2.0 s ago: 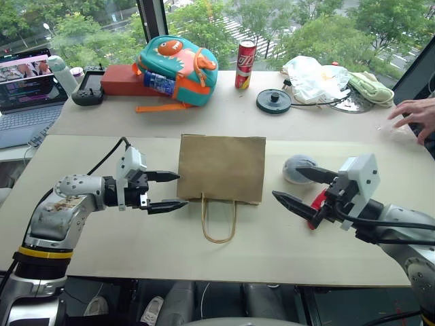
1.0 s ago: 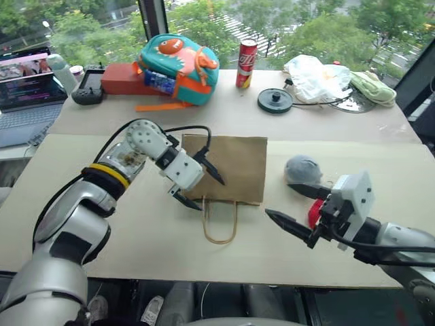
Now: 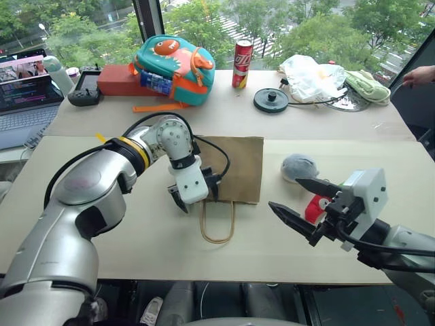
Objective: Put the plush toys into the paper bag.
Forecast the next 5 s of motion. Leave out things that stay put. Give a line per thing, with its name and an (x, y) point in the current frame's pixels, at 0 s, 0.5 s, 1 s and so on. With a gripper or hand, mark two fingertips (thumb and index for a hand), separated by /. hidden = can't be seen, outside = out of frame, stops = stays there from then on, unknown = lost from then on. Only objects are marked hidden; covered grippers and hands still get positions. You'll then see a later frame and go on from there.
brown paper bag: (221, 170) (220, 170) (232, 162) (231, 162) (231, 162) (231, 162) (229, 162) (227, 162) (225, 161) (222, 161) (219, 162)
left gripper: (216, 202)/(188, 213) (204, 209)/(201, 210) (228, 187)/(226, 189) (226, 182)/(224, 184) (228, 182)/(226, 184) (230, 183)/(228, 185) (240, 173)/(238, 176) (251, 162)/(249, 166) (251, 158)/(249, 161) (248, 157)/(246, 159) (241, 165)/(238, 168)
right gripper: (294, 179)/(268, 202) (295, 179)/(268, 202) (294, 176)/(268, 198) (292, 204)/(271, 223) (279, 214)/(268, 223) (271, 217)/(269, 219) (250, 203)/(248, 205) (227, 188)/(225, 190) (227, 192)/(225, 195) (237, 192)/(234, 195) (268, 178)/(261, 184)
human hand on the left: outside outside outside outside outside outside outside (19, 129)/(23, 128) (16, 131)/(22, 130) (11, 131)/(17, 129) (6, 132)/(13, 130)
human hand on the right: (411, 86)/(403, 84) (402, 111)/(394, 90) (393, 139)/(381, 129) (394, 140)/(382, 130) (393, 140)/(381, 129) (390, 139)/(379, 129) (391, 139)/(380, 129) (392, 139)/(380, 128) outside outside outside

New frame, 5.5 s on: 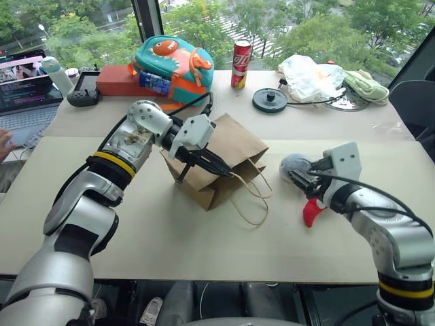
brown paper bag: (215, 162) (217, 163) (215, 163) (217, 162) (216, 161) (212, 163) (205, 165) (205, 166) (209, 166) stops
round gray plush toy: (298, 168) (294, 168) (293, 167) (303, 175) (262, 192) (237, 181) hidden hidden hidden hidden hidden
left gripper: (233, 173)/(231, 176) (236, 172)/(234, 175) (237, 170)/(235, 173) (239, 165)/(237, 168) (240, 168)/(238, 170) (240, 168)/(238, 170) (240, 167)/(238, 170) (240, 167)/(238, 170) (239, 171)/(237, 174) (234, 182)/(232, 184) (236, 182)/(234, 185)
right gripper: (299, 164)/(288, 173) (290, 158)/(279, 171) (289, 160)/(280, 169) (304, 169)/(296, 177) (261, 186)/(254, 193) (226, 172)/(220, 178) (212, 167)/(205, 177) (222, 167)/(209, 182) (277, 179)/(253, 188) (342, 185)/(313, 193) (318, 189)/(302, 204)
human hand on the right: outside (432, 144)/(430, 132) (417, 132)/(389, 129) (421, 129)/(391, 130) (418, 132)/(388, 130) (405, 137)/(382, 133) (384, 139)/(370, 135) (384, 138)/(371, 133) (393, 137)/(379, 132) outside outside

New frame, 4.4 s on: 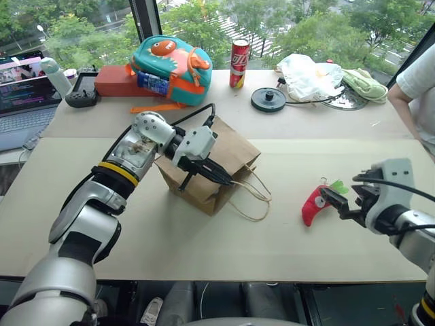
brown paper bag: (209, 166) (211, 167) (211, 167) (211, 167) (210, 168) (209, 168) (199, 170) (200, 182) (205, 192) (200, 188) (196, 187)
red chili plush toy: (324, 202) (322, 199) (324, 193) (312, 191) (274, 184) (237, 178) hidden hidden hidden hidden hidden
left gripper: (233, 181)/(231, 184) (236, 182)/(234, 185) (236, 182)/(234, 185) (237, 182)/(235, 184) (239, 179)/(237, 182) (240, 177)/(238, 180) (233, 174)/(231, 177) (243, 177)/(241, 180) (245, 179)/(243, 181) (243, 179)/(241, 181) (241, 179)/(239, 182)
right gripper: (351, 186)/(319, 190) (316, 186)/(298, 203) (321, 197)/(312, 208) (309, 195)/(299, 206) (271, 186)/(263, 195) (233, 177)/(227, 184) (210, 165)/(205, 172) (224, 173)/(218, 181) (243, 179)/(232, 190) (252, 186)/(237, 196) (257, 193)/(240, 205)

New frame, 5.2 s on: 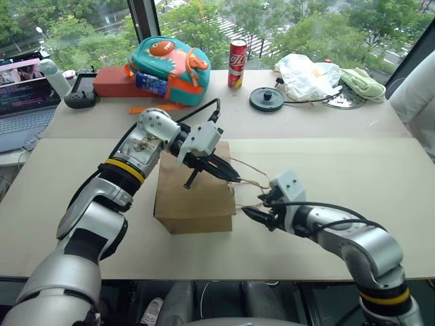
brown paper bag: (195, 187) (196, 186) (196, 185) (215, 176) (235, 172) (251, 169) (263, 168) (265, 172) (266, 175) (266, 175) (258, 167)
round gray plush toy: hidden hidden hidden hidden hidden hidden (255, 175) (257, 179) (258, 182) (258, 182) (247, 170)
red chili plush toy: hidden hidden hidden hidden hidden hidden (265, 160) (269, 165) (272, 168) (272, 168) (262, 161)
left gripper: (241, 179)/(239, 182) (241, 179)/(239, 182) (241, 178)/(239, 181) (254, 163)/(253, 166) (257, 150)/(256, 153) (252, 139)/(251, 141) (246, 136)/(246, 140) (227, 143)/(231, 154) (214, 153)/(221, 171) (222, 172)/(227, 192) (212, 164)/(218, 183)
right gripper: (258, 196)/(241, 209) (256, 207)/(249, 213) (255, 207)/(253, 209) (275, 173)/(274, 175) (279, 163)/(278, 165) (282, 156)/(281, 158) (288, 148)/(282, 155) (299, 153)/(291, 164) (305, 168)/(296, 180) (292, 219)/(290, 221) (246, 181)/(245, 183)
human hand on the left: outside (33, 124)/(46, 119) (31, 125)/(45, 120) (18, 126)/(32, 121) (19, 127)/(34, 122) (18, 128)/(33, 123) (10, 128)/(23, 122) outside outside outside outside

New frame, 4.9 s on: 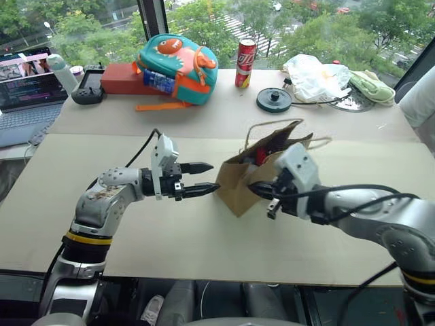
brown paper bag: (259, 168) (256, 163) (254, 162) (269, 182) (274, 185) (276, 185) (276, 185) (277, 185) (278, 185) (279, 190) (279, 197)
round gray plush toy: (249, 172) (241, 165) (240, 166) hidden (256, 185) (257, 185) (257, 185) (257, 185) (257, 185) (259, 190) (262, 196)
red chili plush toy: (262, 161) hidden (256, 156) (274, 172) (277, 176) (279, 177) (279, 177) (279, 177) (280, 178) (281, 182) (281, 186)
left gripper: (214, 167)/(220, 186) (204, 152)/(209, 171) (208, 153)/(215, 179) (214, 151)/(222, 175) (216, 152)/(226, 177) (217, 153)/(227, 177) (221, 158)/(228, 184) (227, 162)/(228, 189) (230, 161)/(230, 190) (232, 167)/(232, 198) (234, 178)/(235, 212)
right gripper: (249, 185)/(247, 187) (235, 168)/(234, 170) (256, 170)/(254, 172) (261, 182)/(259, 184) (264, 200)/(262, 202) (271, 218)/(270, 220) (286, 237)/(285, 239) (294, 212)/(292, 214) (307, 195)/(305, 198) (294, 181)/(292, 183) (291, 176)/(289, 178)

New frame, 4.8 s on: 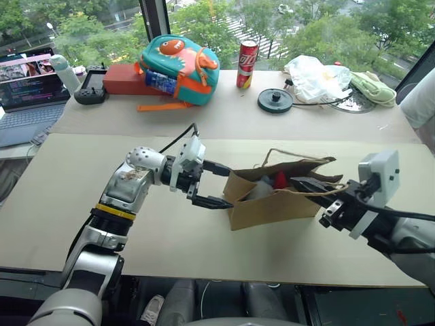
brown paper bag: (279, 194) (279, 201) (282, 204) (283, 203) (283, 202) (283, 202) (281, 195) (283, 194) (285, 195) (283, 191) (263, 185)
round gray plush toy: (260, 194) (264, 200) (268, 204) (269, 205) (270, 206) (270, 206) hidden hidden hidden hidden hidden
red chili plush toy: (280, 184) (283, 188) (287, 190) (288, 192) (290, 194) (289, 193) hidden hidden hidden hidden hidden
left gripper: (233, 173)/(234, 206) (236, 186)/(236, 221) (252, 186)/(256, 217) (245, 187)/(248, 218) (239, 188)/(240, 218) (235, 190)/(237, 219) (235, 183)/(239, 215) (244, 187)/(248, 206) (249, 190)/(252, 197) (248, 186)/(250, 188) (230, 178)/(231, 180)
right gripper: (291, 177)/(289, 179) (291, 174)/(289, 176) (292, 173)/(290, 175) (300, 187)/(299, 189) (309, 200)/(308, 202) (287, 234)/(285, 236) (255, 196)/(253, 198) (256, 194)/(254, 196) (264, 209)/(262, 211) (281, 225)/(279, 227) (297, 197)/(295, 199)

